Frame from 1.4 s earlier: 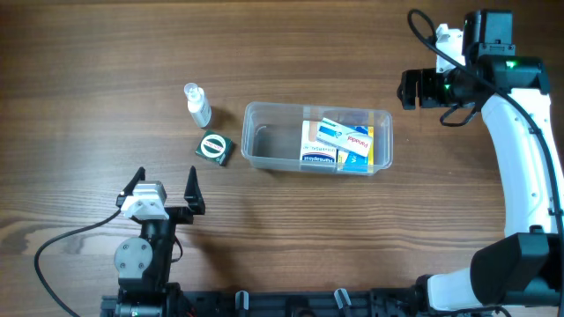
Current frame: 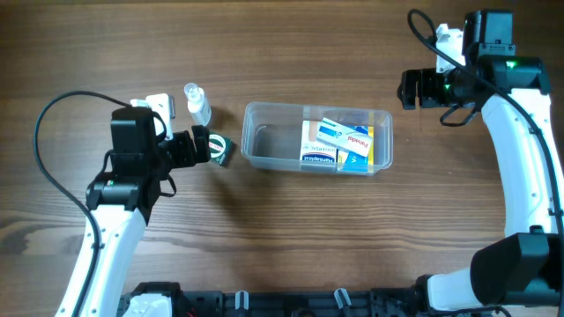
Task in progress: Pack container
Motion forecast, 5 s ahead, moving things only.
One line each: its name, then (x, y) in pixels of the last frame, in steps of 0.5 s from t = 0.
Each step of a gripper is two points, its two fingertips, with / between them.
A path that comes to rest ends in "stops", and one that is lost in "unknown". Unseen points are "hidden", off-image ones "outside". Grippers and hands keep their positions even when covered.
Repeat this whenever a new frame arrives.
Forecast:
robot's left gripper: (164, 137)/(207, 132) (162, 130)/(204, 125) (166, 108)/(207, 108) (172, 100)/(210, 101) (176, 100)/(211, 101) (183, 100)/(209, 102) (189, 99)/(203, 99) (187, 85)/(212, 88) (181, 83)/(211, 86) (178, 75)/(209, 78) (177, 91)/(214, 94)

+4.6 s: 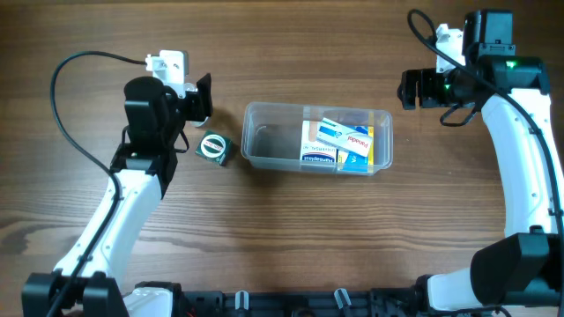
small white bottle: (198, 106) (199, 106) (199, 106) (199, 105) (201, 100) (210, 90) (237, 104) (257, 121) (260, 118) hidden hidden
robot's left gripper: (177, 74)/(209, 77) (177, 94)/(213, 96) (180, 103)/(205, 104) (186, 103)/(201, 104) (188, 100)/(199, 101) (198, 85)/(209, 87) (229, 103)/(239, 105) (249, 117)/(258, 118) (254, 108)/(263, 109) (256, 112)/(264, 114) (248, 117)/(265, 120)

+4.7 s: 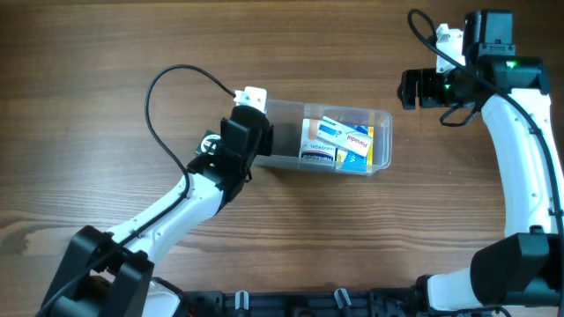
small dark green box: (215, 149) (215, 149) hidden (215, 149) hidden hidden hidden hidden hidden (215, 149) (212, 137)
robot's left gripper: (254, 114)/(262, 115) (245, 116)/(269, 121) (239, 104)/(266, 108) (190, 127)/(213, 124) (219, 138)/(219, 138) (234, 142)/(234, 142) (234, 146)/(237, 146) (187, 129)/(224, 134) (200, 142)/(231, 152) (200, 145)/(227, 153) (201, 136)/(222, 143)

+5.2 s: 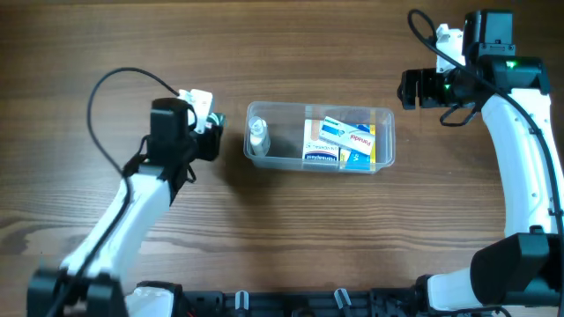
small dark green box: (210, 126) (243, 110) (297, 120) hidden hidden hidden hidden hidden (285, 137) stops
robot's left gripper: (196, 124)/(219, 129) (230, 108)/(255, 114) (283, 117)/(307, 124) (282, 110)/(307, 115) (280, 122)/(304, 126) (281, 127)/(304, 129) (277, 132)/(308, 134) (279, 131)/(307, 133) (264, 94)/(298, 96) (145, 85)/(191, 66) (92, 97)/(134, 69)

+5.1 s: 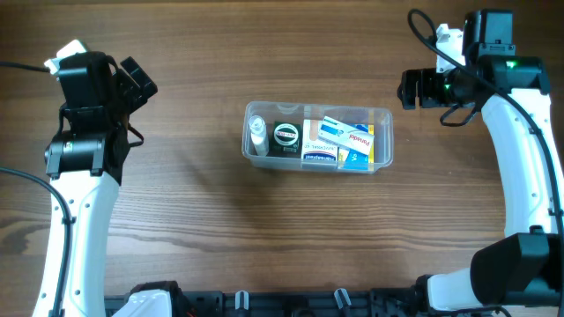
robot's right gripper: (401, 92)/(446, 89) (401, 92)/(446, 89) (401, 92)/(446, 89) (401, 92)/(446, 89) (401, 92)/(446, 89) (409, 63)/(459, 53) (407, 128)/(475, 89) (372, 179)/(421, 147) (365, 183)/(412, 155) (363, 186)/(405, 158) (364, 186)/(405, 158)

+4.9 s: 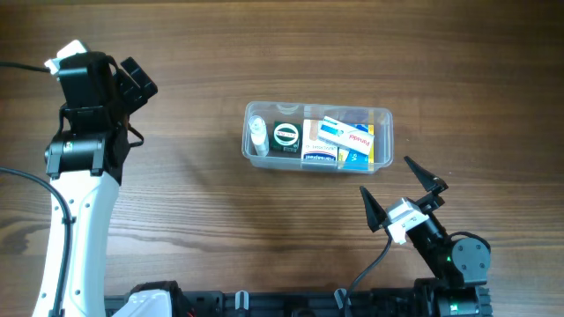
robot's left gripper: (92, 98)/(134, 69) (92, 98)/(134, 69) (92, 98)/(134, 69) (92, 98)/(134, 70) (58, 98)/(106, 65) outside/(54, 119) (53, 209)/(101, 182) (110, 168)/(151, 154) (136, 173)/(177, 162) stops

